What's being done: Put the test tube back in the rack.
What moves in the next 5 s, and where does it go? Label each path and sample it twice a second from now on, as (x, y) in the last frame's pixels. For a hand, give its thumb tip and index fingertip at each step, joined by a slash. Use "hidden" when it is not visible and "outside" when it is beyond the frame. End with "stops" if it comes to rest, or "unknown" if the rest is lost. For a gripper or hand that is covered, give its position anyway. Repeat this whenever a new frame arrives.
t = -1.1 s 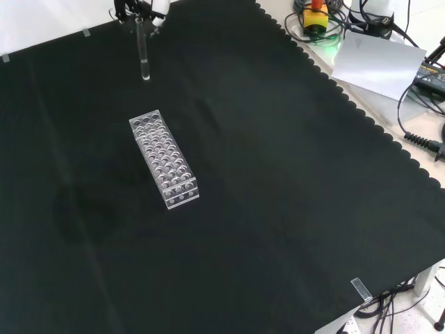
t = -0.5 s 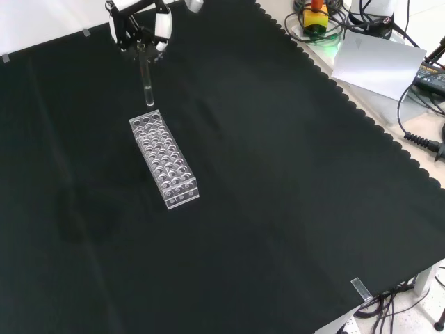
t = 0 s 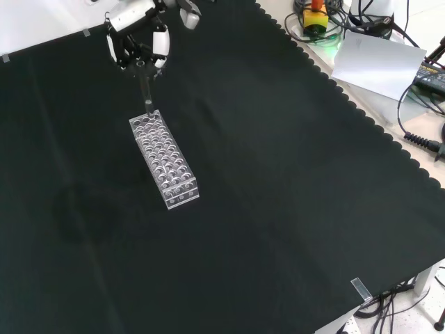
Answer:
clear glass test tube: (146, 90) (145, 101) (143, 107) (141, 110) (139, 114) (138, 114) (136, 115) (136, 116) (139, 116) (139, 117) (138, 120)
robot hand: (149, 75)/(135, 72) (148, 89)/(133, 86) (145, 96)/(131, 93) (143, 101)/(129, 98) (141, 106)/(127, 102) (140, 106)/(126, 103) (138, 106)/(124, 103) (139, 107)/(125, 103) stops

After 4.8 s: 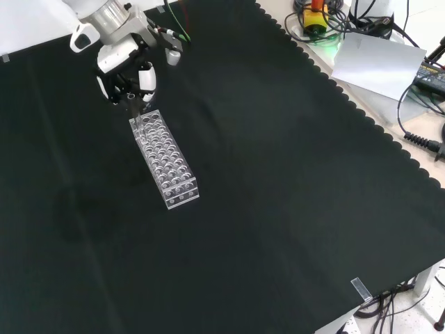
clear glass test tube: (138, 119) (138, 121) (139, 122) (140, 125) (141, 128) (144, 133) stops
robot hand: (140, 109)/(127, 105) (141, 111)/(127, 107) (142, 113)/(128, 109) (142, 116)/(129, 113) (143, 119)/(129, 116) (147, 125)/(133, 123) (150, 131)/(136, 130) (150, 128)/(134, 127) (148, 111)/(127, 113) (145, 95)/(120, 98) (143, 81)/(115, 87)

